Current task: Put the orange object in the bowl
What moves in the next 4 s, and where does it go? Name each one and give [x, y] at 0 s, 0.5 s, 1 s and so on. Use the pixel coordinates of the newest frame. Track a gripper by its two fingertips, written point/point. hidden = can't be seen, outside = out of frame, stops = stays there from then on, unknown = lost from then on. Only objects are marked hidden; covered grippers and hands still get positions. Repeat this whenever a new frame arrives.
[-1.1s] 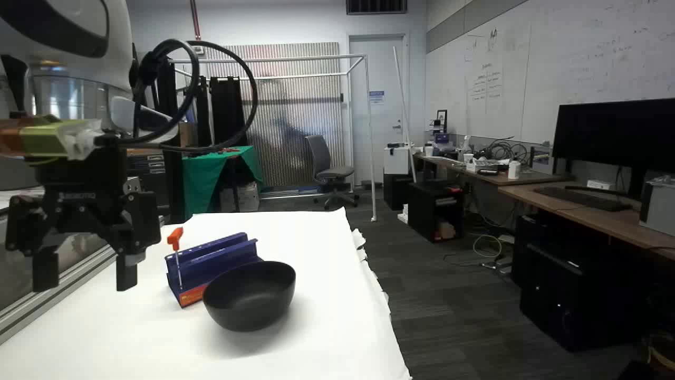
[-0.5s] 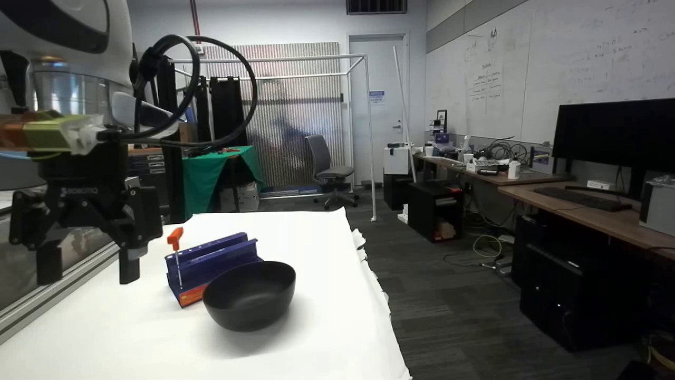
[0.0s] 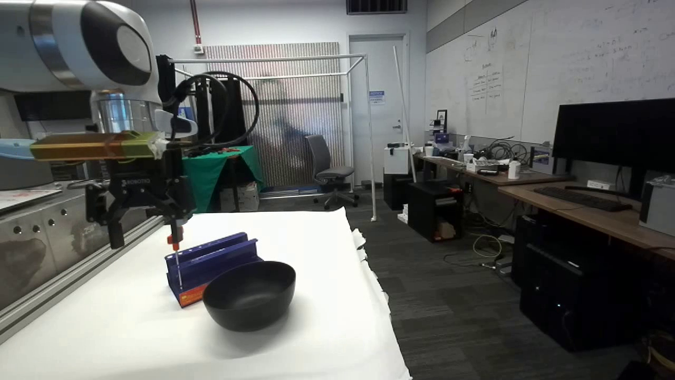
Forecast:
orange T-handle hex key: [177, 253] [177, 253] [177, 253] [176, 252] [172, 240] [195, 216] [239, 254] [247, 272] [249, 271]
gripper: [176, 242]/[120, 248] [188, 230]/[139, 235] [196, 241]/[153, 244] [186, 247]/[170, 249] [178, 229]/[167, 231] [194, 199]/[184, 202] [238, 244]/[231, 248] [247, 268]/[236, 273] [245, 266]/[218, 277]

